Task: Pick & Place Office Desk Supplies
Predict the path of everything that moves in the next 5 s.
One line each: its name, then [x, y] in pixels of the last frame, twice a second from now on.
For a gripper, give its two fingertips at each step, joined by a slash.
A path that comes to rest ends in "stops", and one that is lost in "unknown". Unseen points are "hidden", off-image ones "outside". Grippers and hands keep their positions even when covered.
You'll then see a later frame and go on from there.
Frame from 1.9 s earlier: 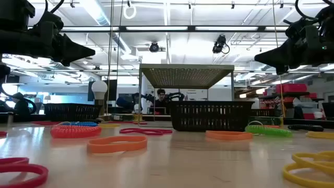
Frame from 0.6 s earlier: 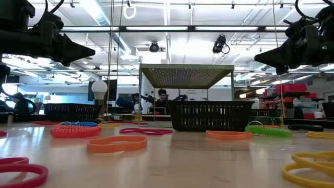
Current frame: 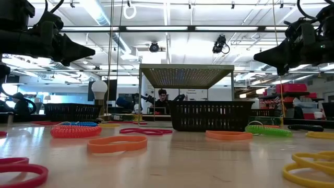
black slotted plastic basket: [210, 116] [210, 116] [210, 116] [210, 116] [210, 116] [210, 116] [204, 102] [189, 68] [177, 42] [176, 49] [176, 56]
green coil keychain: [268, 131] [268, 131] [268, 131] [268, 131] [268, 131] [268, 131] [270, 131] [275, 132] [279, 132] stops
robot's left gripper: [95, 53]/[95, 53] [96, 41]/[95, 41] [96, 40]/[96, 40] [97, 46]/[97, 45] [99, 52]/[99, 52] [99, 53]/[99, 53] [99, 53]/[99, 53] [99, 54]/[99, 53] [99, 54]/[99, 53] [99, 55]/[99, 54] [98, 58]/[98, 58]
robot's right gripper: [254, 58]/[253, 59] [259, 24]/[258, 26] [247, 29]/[246, 30] [241, 29]/[240, 31] [231, 64]/[230, 67] [219, 108]/[220, 106] [219, 109]/[218, 109] [211, 72]/[210, 72] [193, 15]/[192, 15] [190, 34]/[189, 34] [190, 50]/[189, 50]

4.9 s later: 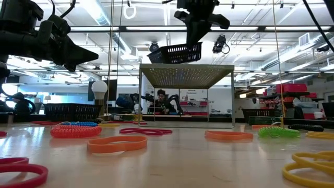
black slotted plastic basket: [175, 55] [178, 62] [178, 62] [176, 64] [174, 65] [178, 66] [191, 65] [199, 65] [201, 66] stops
robot's right gripper: [190, 49]/[189, 49] [188, 51]/[187, 51] [161, 38]/[170, 44] [155, 61]/[162, 64] [161, 63]/[166, 65] [173, 63]/[174, 63] [199, 59]/[199, 59] [207, 67]/[207, 67] stops

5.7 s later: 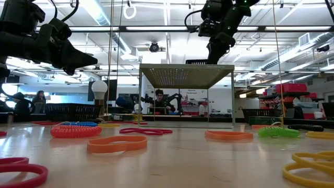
robot's left gripper: [97, 63]/[97, 62] [97, 63]/[97, 62] [98, 61]/[98, 61] [98, 62]/[98, 61] [98, 62]/[98, 62] [98, 61]/[98, 61] [104, 60]/[104, 59] [101, 76]/[102, 75] [95, 74]/[96, 73] [83, 97]/[91, 99] [79, 110]/[83, 111]
robot's right gripper: [207, 69]/[207, 69] [207, 71]/[206, 71] [205, 63]/[204, 63] [214, 52]/[214, 52] [217, 64]/[217, 64] [227, 61]/[227, 61] [236, 61]/[236, 61] [249, 73]/[249, 73] [242, 21]/[242, 21] [250, 22]/[250, 22] [250, 22]/[250, 22]

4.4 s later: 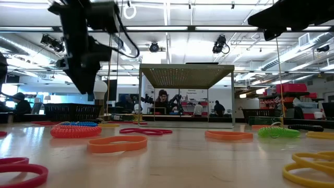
black slotted plastic basket: [73, 113] [73, 113] [77, 109] [115, 54] [153, 53] [162, 63] [164, 65] [166, 67] stops
robot's left gripper: [84, 95]/[91, 96] [82, 108]/[87, 109] [78, 104]/[78, 104] [113, 46]/[113, 46] [149, 50]/[149, 50] [157, 63]/[157, 63] [160, 64]/[160, 64] [162, 64]/[162, 65] [162, 63]/[162, 64] [165, 60]/[166, 60] [154, 52]/[154, 52]

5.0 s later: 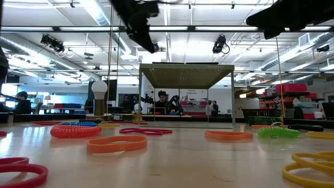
black slotted plastic basket: [259, 116] [259, 116] [259, 116] [259, 116] [259, 116] [259, 116] [259, 116] [260, 115] [259, 114] [259, 114] [258, 96]
robot's left gripper: [154, 52]/[154, 52] [127, 46]/[127, 46] [117, 54]/[117, 54] stops
robot's right gripper: [248, 21]/[247, 21] [243, 21]/[243, 21] [239, 26]/[239, 26] [239, 50]/[239, 50] [244, 78]/[244, 78] [278, 90]/[278, 90] [271, 101]/[277, 102] [272, 109]/[281, 111] [277, 111]/[288, 113] [274, 114]/[284, 115] [272, 110]/[275, 110]

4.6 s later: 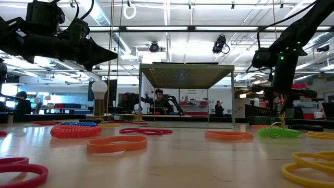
black slotted plastic basket: [259, 114] [257, 92] [255, 69] [242, 33] [226, 49] [219, 88] [207, 102] [197, 114] [197, 114] [199, 107] [197, 87]
robot's right gripper: [270, 113]/[279, 114] [273, 109]/[274, 109] [268, 85]/[269, 85] [252, 26]/[253, 27] [233, 11]/[233, 12] [218, 84]/[217, 85] [206, 32]/[208, 40] [185, 74]/[199, 80] [188, 95]/[200, 97] [190, 101]/[204, 103] [189, 53]/[190, 54]

